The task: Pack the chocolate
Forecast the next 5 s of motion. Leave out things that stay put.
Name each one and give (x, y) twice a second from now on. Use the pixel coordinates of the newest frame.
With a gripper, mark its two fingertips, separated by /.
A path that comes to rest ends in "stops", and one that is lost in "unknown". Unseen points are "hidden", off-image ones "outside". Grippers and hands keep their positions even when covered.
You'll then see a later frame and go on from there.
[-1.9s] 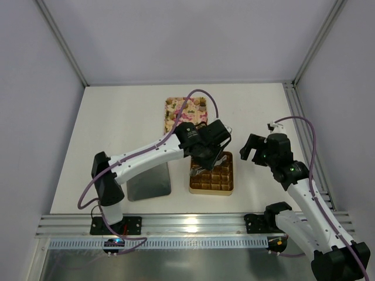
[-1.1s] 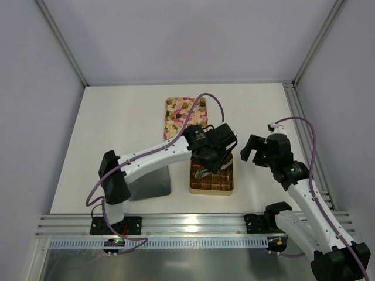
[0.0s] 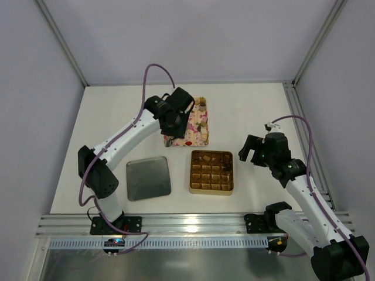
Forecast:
metal tongs: (174, 130) (168, 125) (166, 119) (168, 123) (169, 127) (169, 124) (170, 126) (172, 128) (173, 129) (175, 131) (174, 133)
robot's left gripper: (172, 136)/(181, 138) (163, 130)/(172, 131) (163, 126)/(171, 127) (163, 129)/(171, 130) (167, 131)/(173, 132) (170, 131)/(177, 133) (170, 134)/(178, 136) (171, 138)/(178, 140) stops

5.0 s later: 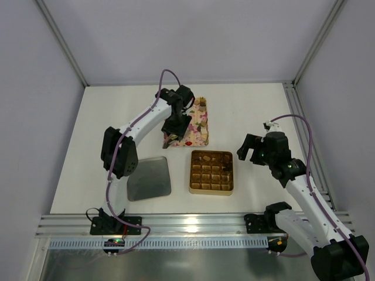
metal tongs: (174, 132) (175, 135) (175, 134) (175, 126) (176, 122) (182, 127) (188, 132) (200, 151) (205, 163) (207, 165) (207, 162)
robot's left gripper: (171, 138)/(180, 141) (172, 140)/(179, 143) (173, 141)/(178, 143) (173, 135)/(177, 137) (173, 133)/(178, 135) (174, 131)/(179, 132) (185, 136)/(190, 138) (199, 154)/(204, 157) (201, 165)/(207, 169) stops

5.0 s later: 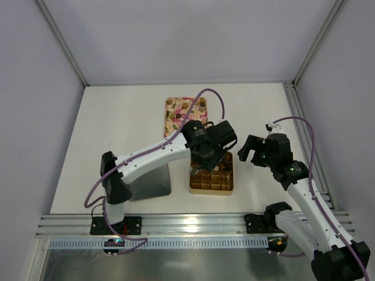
metal tongs: (207, 164) (198, 137) (187, 122) (174, 114) (167, 110) (166, 111) (166, 112) (165, 109) (169, 114) (189, 142) (195, 163)
robot's left gripper: (202, 164)/(210, 169) (193, 138)/(201, 141) (184, 128)/(191, 131) (170, 122)/(178, 124) (164, 119)/(171, 121) (163, 120)/(170, 121) (165, 120)/(169, 121) (165, 118)/(169, 119) (169, 121)/(174, 122) (189, 145)/(194, 147) (192, 167)/(197, 170)

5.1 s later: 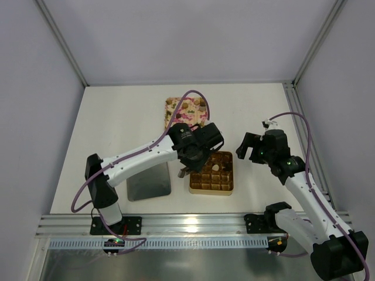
metal tongs: (195, 166) (197, 167) (195, 152) (183, 123) (177, 111) (176, 111) (176, 112) (176, 113) stops
robot's left gripper: (192, 167)/(197, 170) (193, 168)/(200, 172) (193, 156)/(202, 161) (176, 122)/(186, 125) (170, 117)/(179, 119) (170, 118)/(179, 119) (172, 118)/(179, 120) (173, 119)/(180, 121) (173, 120)/(179, 121) (173, 120)/(178, 121) (171, 123)/(176, 124)

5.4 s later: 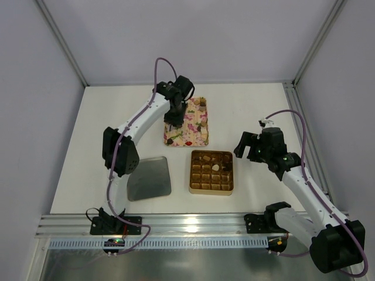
metal tongs: (175, 118) (176, 126) (186, 151) (188, 166) (189, 167) (185, 163) (148, 126) (133, 121) (124, 117) (121, 116) (120, 115)
robot's left gripper: (173, 126)/(178, 127) (176, 131)/(182, 133) (184, 153)/(189, 156) (185, 167)/(191, 170) (185, 167)/(191, 170) (183, 164)/(191, 168) (143, 125)/(151, 125) (123, 122)/(133, 119) (116, 121)/(129, 116) (116, 117)/(131, 109) (122, 135)/(135, 128)

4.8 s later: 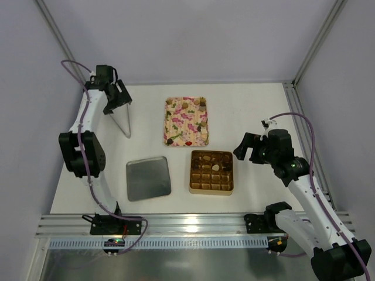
square silver tin lid: (148, 179) (148, 179) (148, 179) (150, 176) (153, 172) (157, 169) (159, 166) (160, 164) stops
robot's left gripper: (115, 112)/(130, 104) (122, 160)/(133, 154) (121, 165)/(129, 162) (126, 170)/(130, 169) (130, 168)/(130, 168) (134, 162)/(134, 162) (135, 159)/(135, 159) (135, 158)/(135, 158) (135, 157)/(135, 157) (135, 157)/(135, 157) (134, 152)/(135, 151)
robot's right gripper: (235, 151)/(253, 154) (225, 153)/(243, 153) (211, 149)/(229, 147) (201, 148)/(219, 145) (186, 146)/(203, 142) (171, 146)/(187, 142) (168, 153)/(183, 149) (165, 157)/(179, 153) (162, 156)/(174, 153) (164, 154)/(168, 154) (164, 149)/(165, 149)

